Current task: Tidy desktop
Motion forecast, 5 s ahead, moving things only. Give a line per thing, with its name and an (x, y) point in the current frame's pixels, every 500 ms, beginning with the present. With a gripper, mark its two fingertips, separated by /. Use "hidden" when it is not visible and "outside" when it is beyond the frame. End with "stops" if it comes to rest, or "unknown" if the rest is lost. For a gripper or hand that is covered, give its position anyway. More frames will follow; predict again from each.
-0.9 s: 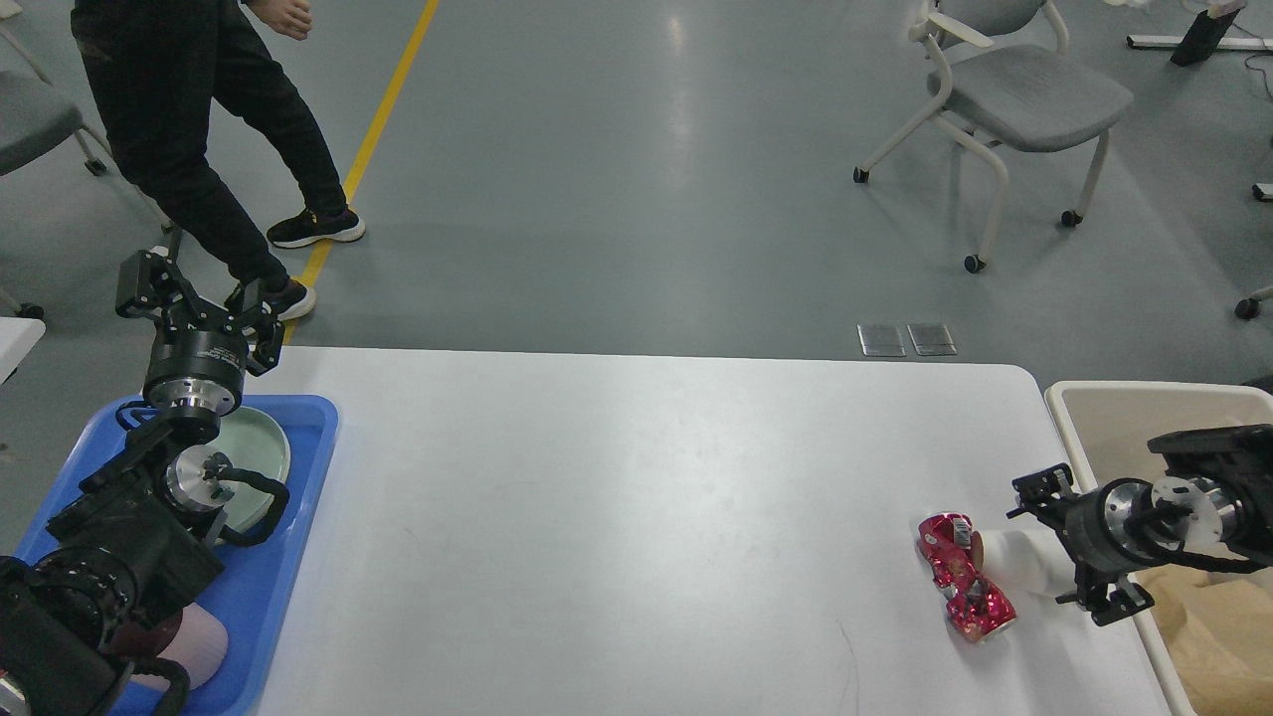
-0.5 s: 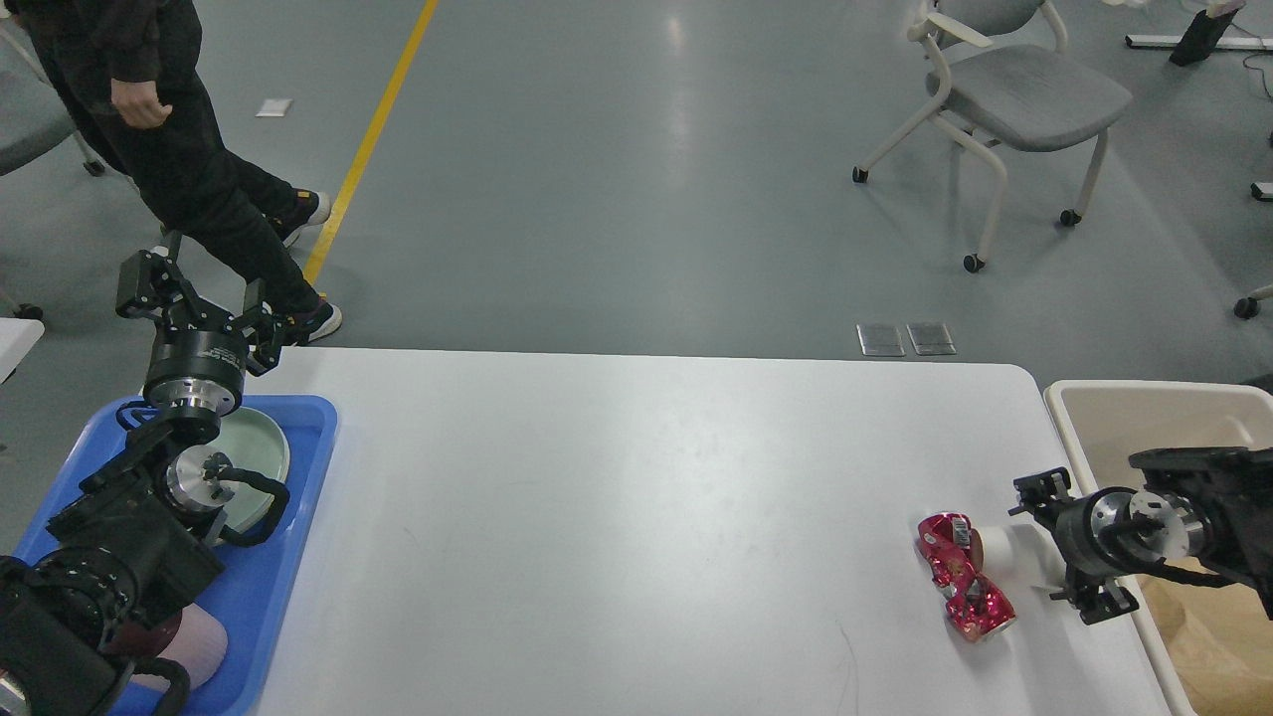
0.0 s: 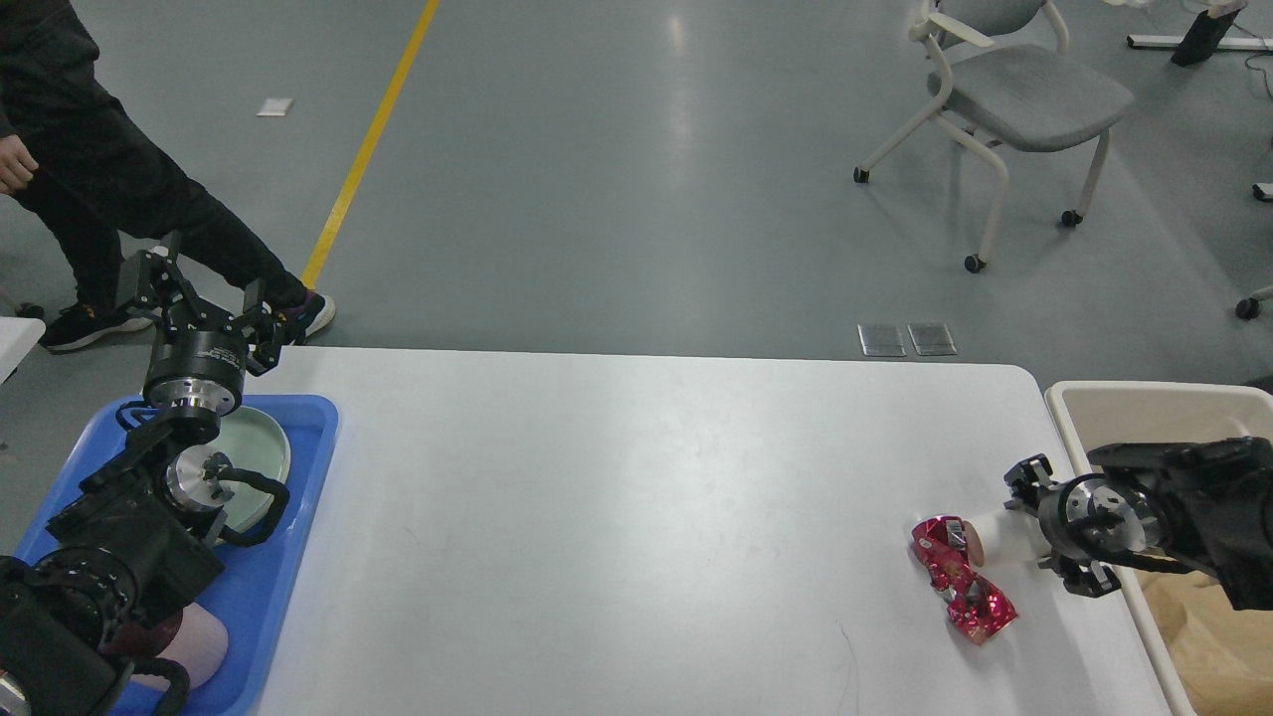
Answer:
white paper cup: (1005, 539) (984, 402) (994, 165) (1200, 351) (1190, 473) (1135, 567) stops
robot's right gripper: (1022, 521)/(1034, 542) (1000, 388)/(1004, 394) (1009, 119)/(1012, 128) (1249, 323)/(1263, 341) (1246, 441)/outside (1153, 378)/(1222, 438) (954, 306)/(1045, 346) (907, 405)/(1011, 410) (941, 566)/(1031, 569) (940, 576)/(1011, 580) (972, 587)/(972, 587)

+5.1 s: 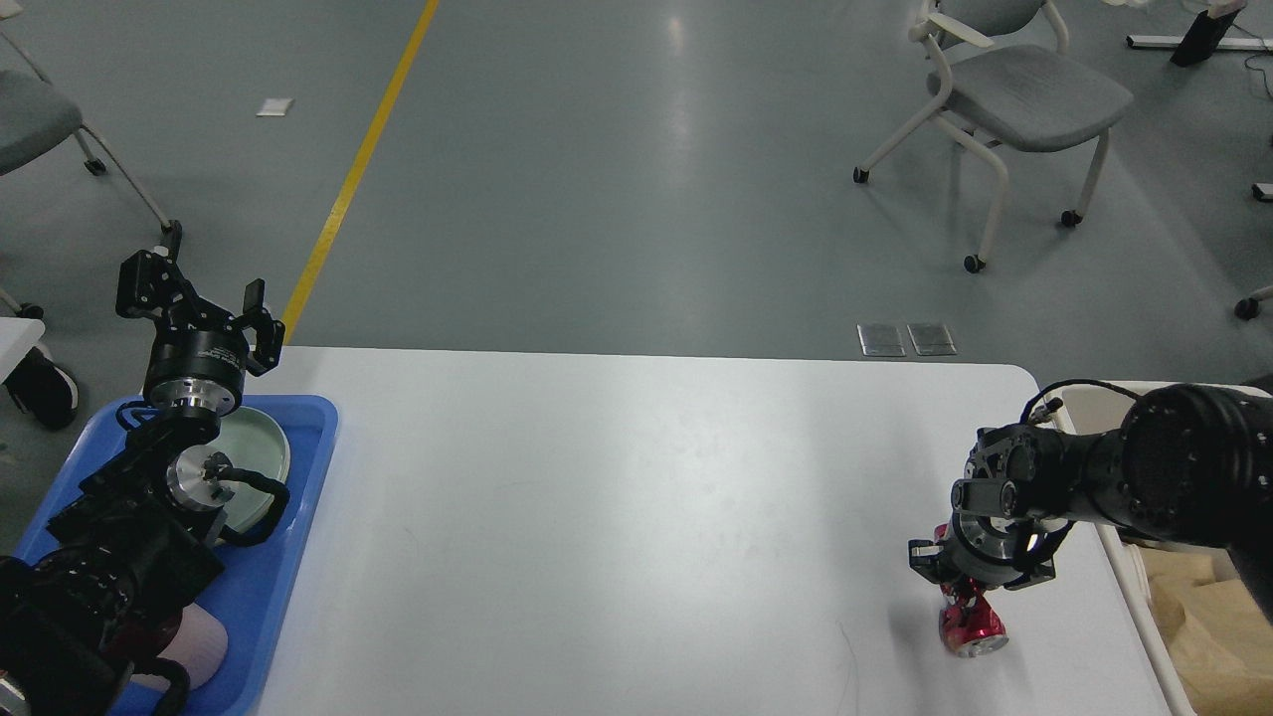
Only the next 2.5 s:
crushed red can: (967, 595) (967, 506) (1062, 272) (1110, 357) (1150, 477) (1178, 569)
robot's right gripper: (969, 590)/(969, 590) (979, 482)/(979, 482) (1071, 256)/(1071, 256) outside outside (1129, 181)/(1083, 259)

